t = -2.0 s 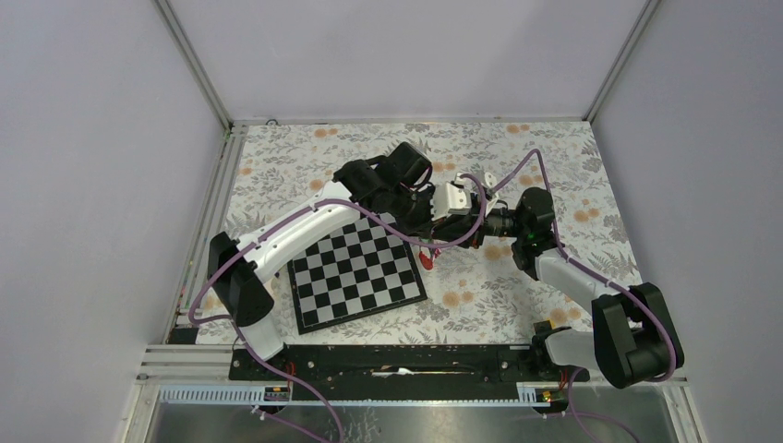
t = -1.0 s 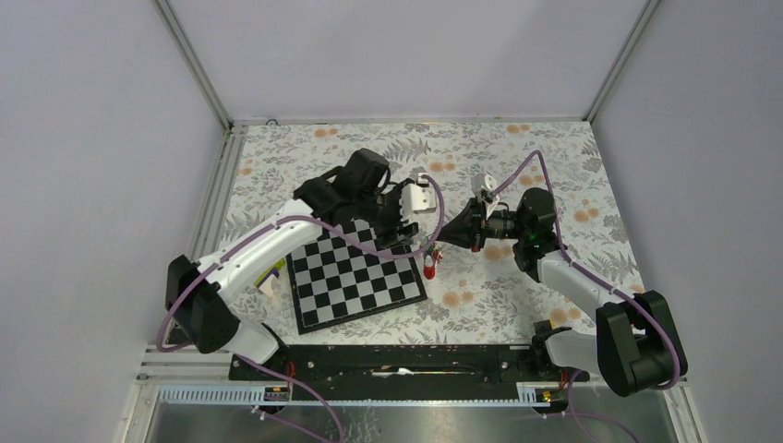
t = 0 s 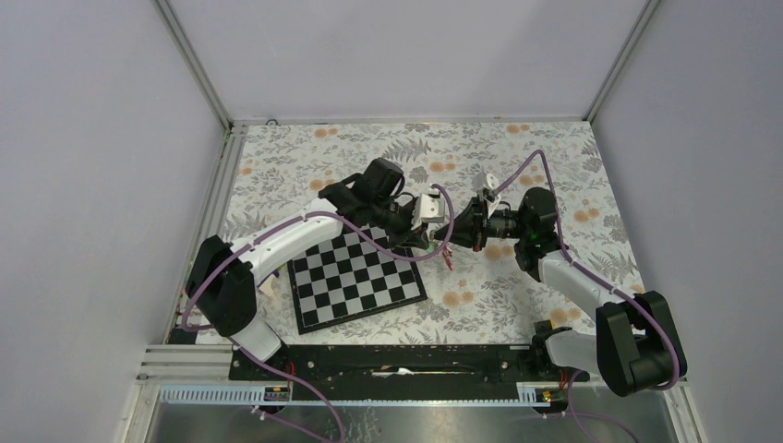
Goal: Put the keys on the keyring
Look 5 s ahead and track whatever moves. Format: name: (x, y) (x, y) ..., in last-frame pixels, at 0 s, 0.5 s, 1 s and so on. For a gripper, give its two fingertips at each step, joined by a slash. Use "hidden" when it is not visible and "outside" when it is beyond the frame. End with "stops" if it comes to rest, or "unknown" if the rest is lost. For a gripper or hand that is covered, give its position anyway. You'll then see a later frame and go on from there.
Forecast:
robot's left gripper: (429, 247)/(429, 247) (433, 250)/(433, 250) (435, 249)/(435, 250) (435, 246)/(435, 248) (433, 239)/(434, 247) (430, 226)/(431, 245) (433, 235)/(433, 244) stops

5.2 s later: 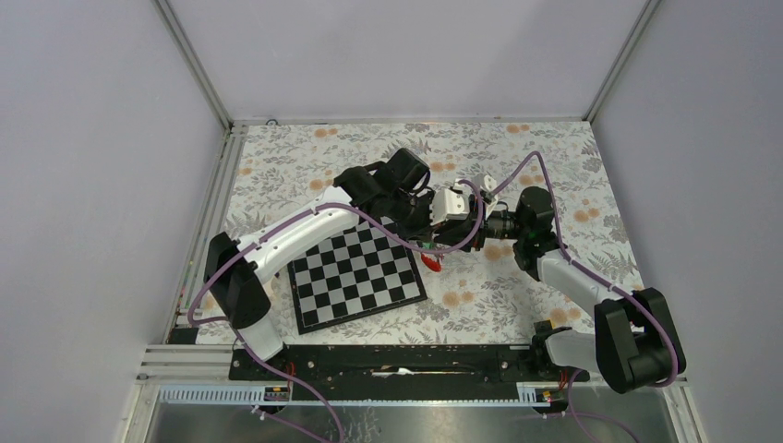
key with green tag: (427, 245) (431, 246) (432, 248) (431, 255) (432, 257) (433, 258) (434, 262) (438, 258) stops
robot's left gripper: (431, 240)/(431, 240) (431, 241)/(431, 241) (430, 240)/(431, 242) (418, 217)/(419, 241) (429, 234)/(428, 248) (431, 243)/(430, 250) (431, 251)/(431, 251) stops

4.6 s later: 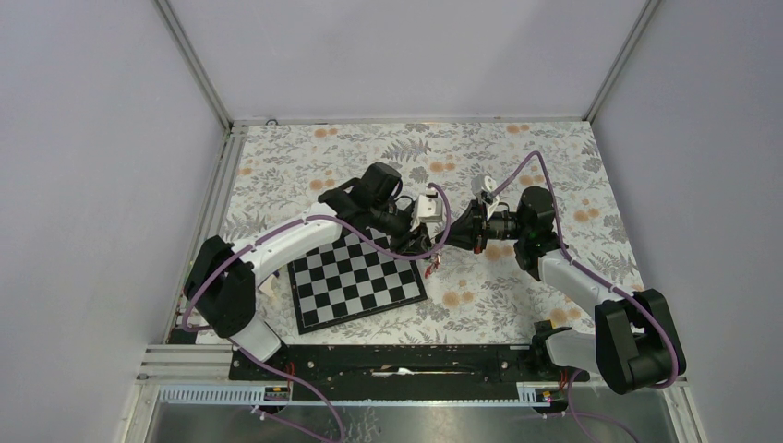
robot's left gripper: (431, 247)/(431, 257) (432, 252)/(432, 253) (435, 255)/(435, 256) (432, 252)/(432, 252) (427, 252)/(427, 254) (431, 240)/(430, 247) (434, 241)/(433, 244) (433, 242)/(433, 242) (429, 238)/(429, 239) (429, 242)/(429, 242) (430, 245)/(430, 245)

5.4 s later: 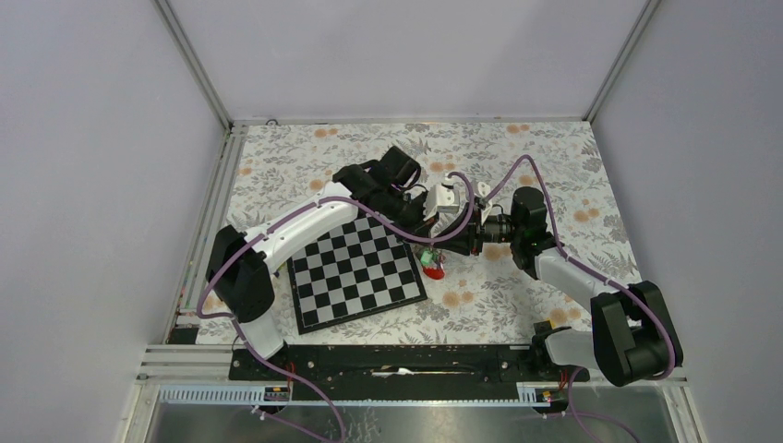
key with green tag: (427, 257) (425, 256) (427, 258) (428, 259) (431, 257) (433, 253) (431, 250) (429, 247) (428, 244) (429, 239) (428, 235)
robot's left gripper: (430, 245)/(430, 245) (430, 245)/(430, 245) (421, 236)/(421, 254) (426, 242)/(426, 257) (428, 256)/(428, 266) (432, 259)/(431, 263) (425, 256)/(425, 256) (426, 252)/(426, 252) (426, 250)/(426, 250) (427, 242)/(427, 242) (426, 240)/(426, 241)

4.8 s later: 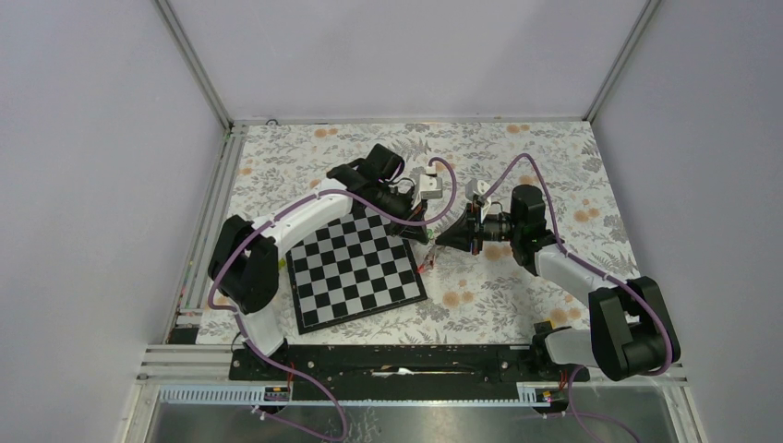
metal keyring with red handle: (428, 256) (425, 252) (429, 246) (442, 226) (463, 227) (474, 244) (466, 255) stops
key with green tag: (429, 235) (426, 234) (429, 225) (447, 205) (456, 223) (449, 257) (437, 275) (433, 277) (432, 266) stops
key with red tag: (432, 262) (425, 257) (429, 251) (448, 230) (475, 235) (484, 259) (464, 280) (458, 285) stops
key with blue tag: hidden hidden hidden (464, 212) (480, 228) (485, 254) (445, 285) (435, 292) stops
robot's left gripper: (428, 240)/(428, 241) (423, 239)/(423, 240) (425, 236)/(425, 237) (437, 215)/(437, 216) (477, 201)/(478, 201) (449, 269)/(449, 269) (445, 277)/(445, 277) (433, 263)/(434, 265) (423, 262)/(425, 264) (414, 238)/(422, 255) (399, 198)/(416, 223)
robot's right gripper: (435, 240)/(435, 240) (435, 245)/(436, 233) (434, 246)/(437, 224) (446, 231)/(455, 210) (480, 210)/(496, 197) (483, 210)/(500, 197) (485, 229)/(501, 215) (487, 249)/(502, 231) (488, 250)/(503, 232) (489, 251)/(504, 232) (469, 255)/(482, 232)

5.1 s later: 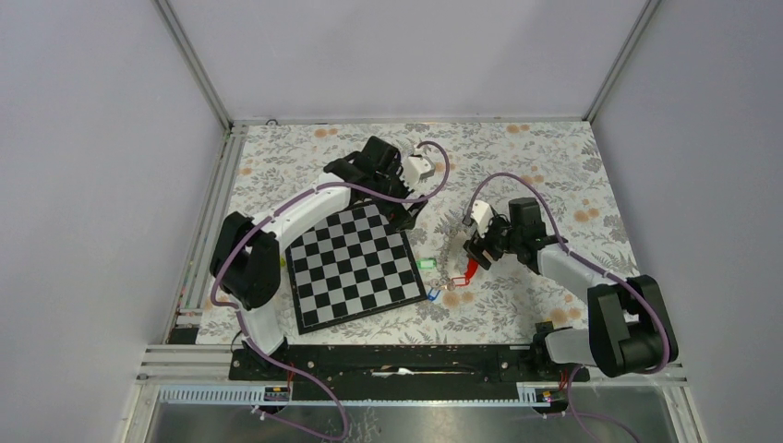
metal keyring with red handle: (462, 258) (463, 258) (463, 257) (464, 257) (475, 253) (489, 246) stops
key with green tag: (429, 264) (429, 264) (429, 264) (429, 264) (441, 264) (454, 262) stops
key with red tag: (458, 281) (458, 281) (459, 281) (459, 282) (473, 278) (488, 272) stops
key with blue tag: (434, 292) (435, 292) (435, 292) (436, 292) (450, 285) (464, 279) stops
robot's left gripper: (396, 201)/(413, 226) (395, 201)/(412, 226) (392, 195)/(409, 221) (386, 192)/(405, 218) (386, 192)/(404, 218) (382, 192)/(401, 217) (371, 186)/(392, 209) (351, 173)/(378, 193) (334, 184)/(363, 201) (310, 180)/(343, 190) (290, 179)/(326, 188)
robot's right gripper: (468, 255)/(480, 232) (474, 256)/(487, 233) (470, 252)/(484, 230) (465, 257)/(478, 235) (481, 250)/(495, 227) (497, 234)/(513, 213) (495, 242)/(513, 217) (496, 241)/(519, 216) (489, 216)/(517, 196) (485, 211)/(514, 194) (486, 205)/(517, 192)

